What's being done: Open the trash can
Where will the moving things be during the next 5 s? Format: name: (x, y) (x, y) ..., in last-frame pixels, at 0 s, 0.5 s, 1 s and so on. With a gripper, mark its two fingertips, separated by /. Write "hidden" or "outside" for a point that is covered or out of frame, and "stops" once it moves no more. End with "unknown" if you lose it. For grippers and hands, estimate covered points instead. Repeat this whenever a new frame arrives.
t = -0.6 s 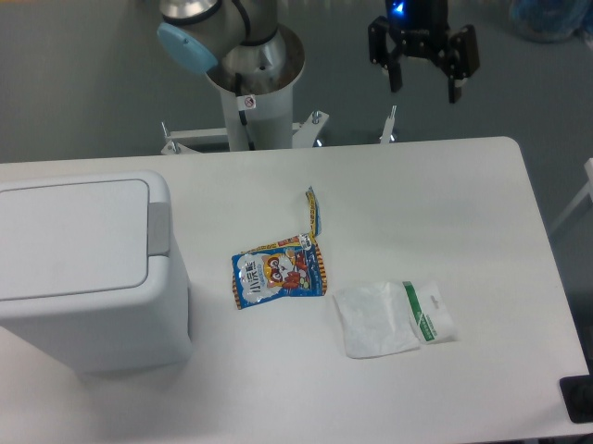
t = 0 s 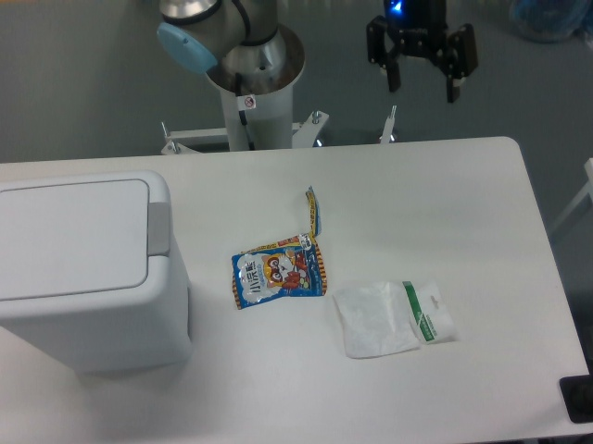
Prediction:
white trash can lid: (72, 239) (72, 239) (72, 239) (72, 239) (72, 239) (72, 239) (72, 239) (72, 239) (72, 239) (72, 239) (51, 231)
gripper: (454, 96)/(400, 87) (414, 115)/(354, 110) (350, 148)/(287, 141) (307, 203)/(236, 203) (262, 227)/(191, 223) (248, 232)/(179, 226) (235, 237)/(166, 230) stops

